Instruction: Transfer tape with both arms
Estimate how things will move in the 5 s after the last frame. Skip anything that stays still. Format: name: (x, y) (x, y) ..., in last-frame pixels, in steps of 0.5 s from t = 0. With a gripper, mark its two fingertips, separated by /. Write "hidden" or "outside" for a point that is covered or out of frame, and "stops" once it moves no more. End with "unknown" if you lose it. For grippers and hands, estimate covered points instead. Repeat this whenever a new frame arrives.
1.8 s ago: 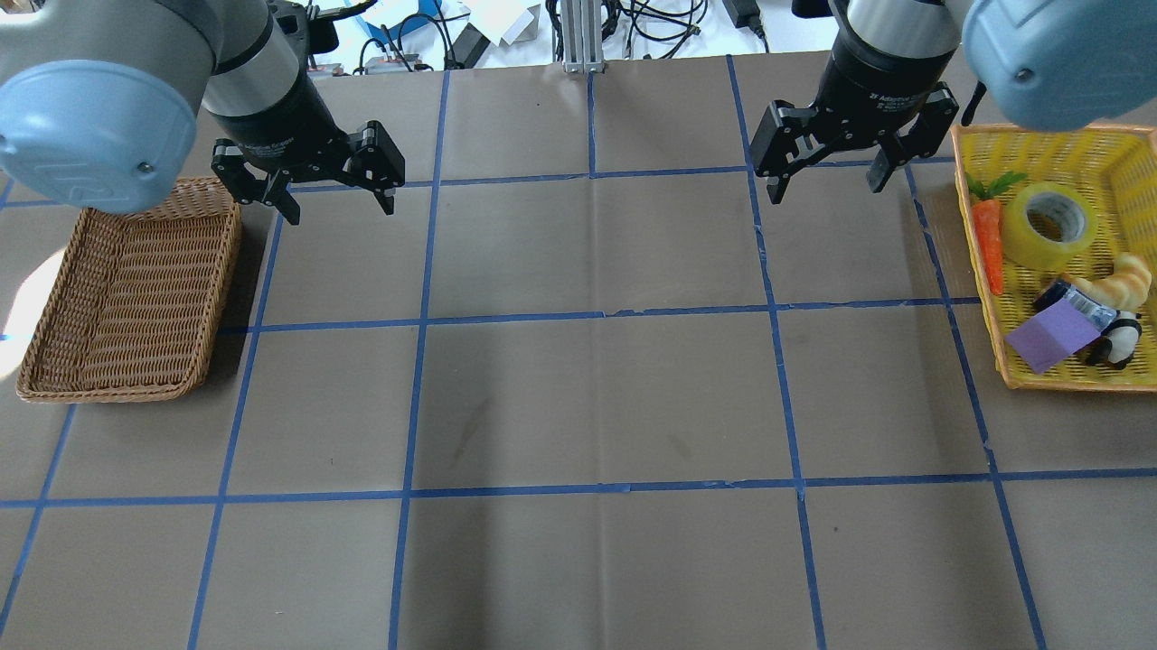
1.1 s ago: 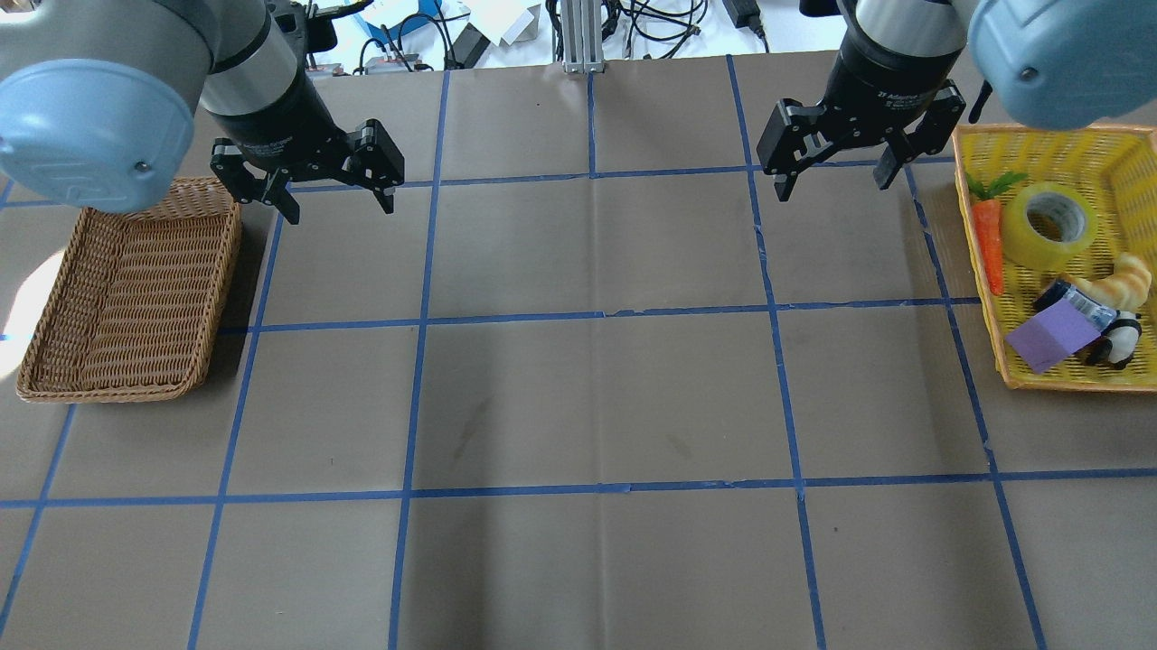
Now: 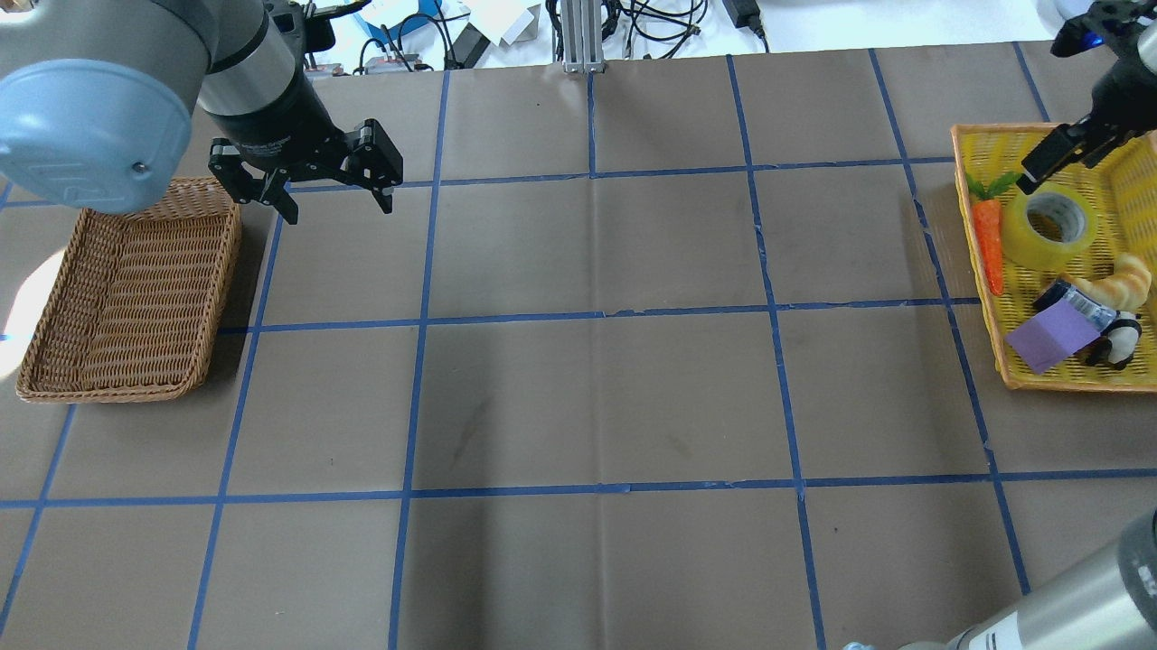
yellow tape roll: (1047, 224) (1047, 224) (1050, 226) (1064, 212) (1036, 198) (923, 199) (755, 265) (654, 321) (618, 342) (582, 364) (569, 372)
robot's left gripper: (299, 216)/(385, 206) (301, 215)/(387, 206) (301, 215)/(387, 205) (299, 213)/(385, 203) (299, 213)/(385, 203) (299, 214)/(385, 204) (299, 214)/(385, 204) (298, 213)/(384, 203) (299, 211)/(385, 201) (306, 211)/(390, 201) (406, 250)/(479, 240)
robot's right gripper: (1028, 184)/(1088, 160) (1027, 222)/(1073, 198) (1015, 247)/(1054, 227) (1033, 237)/(1044, 231) (1024, 194)/(1038, 189) (884, 201)/(899, 195) (706, 272)/(722, 268) (589, 335)/(605, 332) (539, 359)/(556, 356) (545, 293)/(614, 284) (699, 210)/(777, 204)

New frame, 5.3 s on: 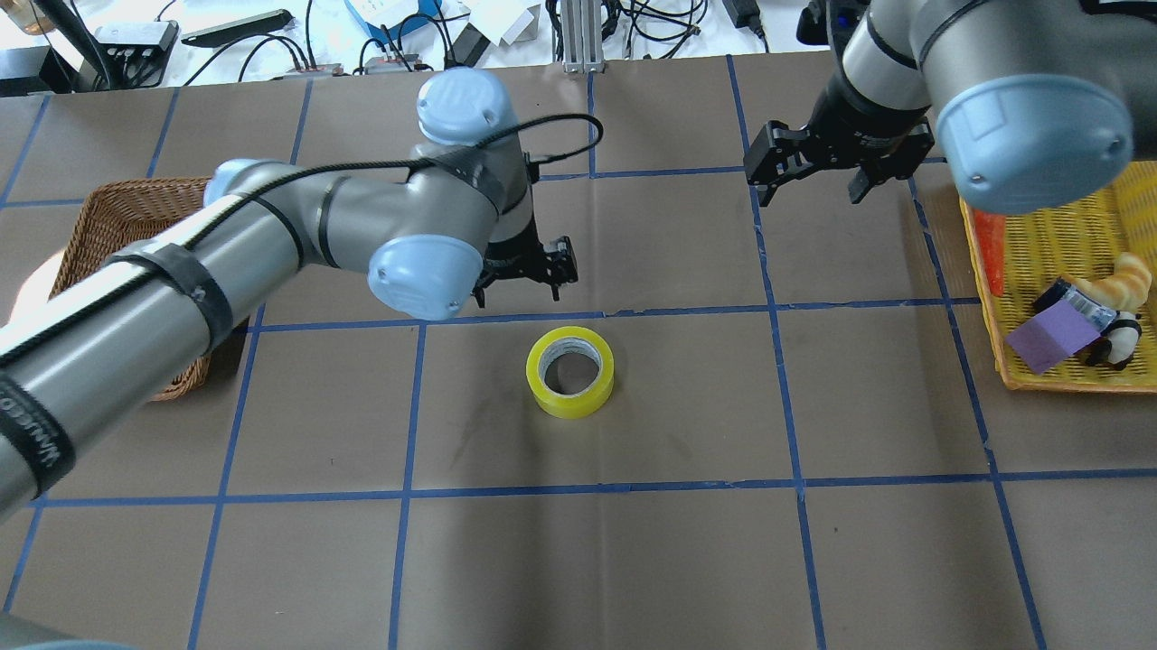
yellow tape roll: (569, 372) (569, 372) (557, 360) (492, 319) (319, 262) (163, 251) (163, 267) stops
robot's left gripper: (481, 301)/(549, 295) (500, 372)/(564, 373) (507, 371)/(555, 372) (463, 323)/(478, 322) (261, 258)/(276, 257) (111, 248)/(126, 249) (91, 247)/(131, 250) (171, 207)/(248, 203) (291, 223)/(379, 215) (319, 233)/(411, 227) (319, 221)/(412, 215)
robot's right gripper: (763, 199)/(848, 196) (801, 207)/(893, 204) (819, 221)/(914, 215) (824, 225)/(920, 218) (835, 237)/(933, 228) (823, 236)/(919, 229) (817, 237)/(912, 231) (817, 237)/(912, 232) (819, 236)/(915, 231) (835, 231)/(933, 221) (818, 229)/(914, 222)

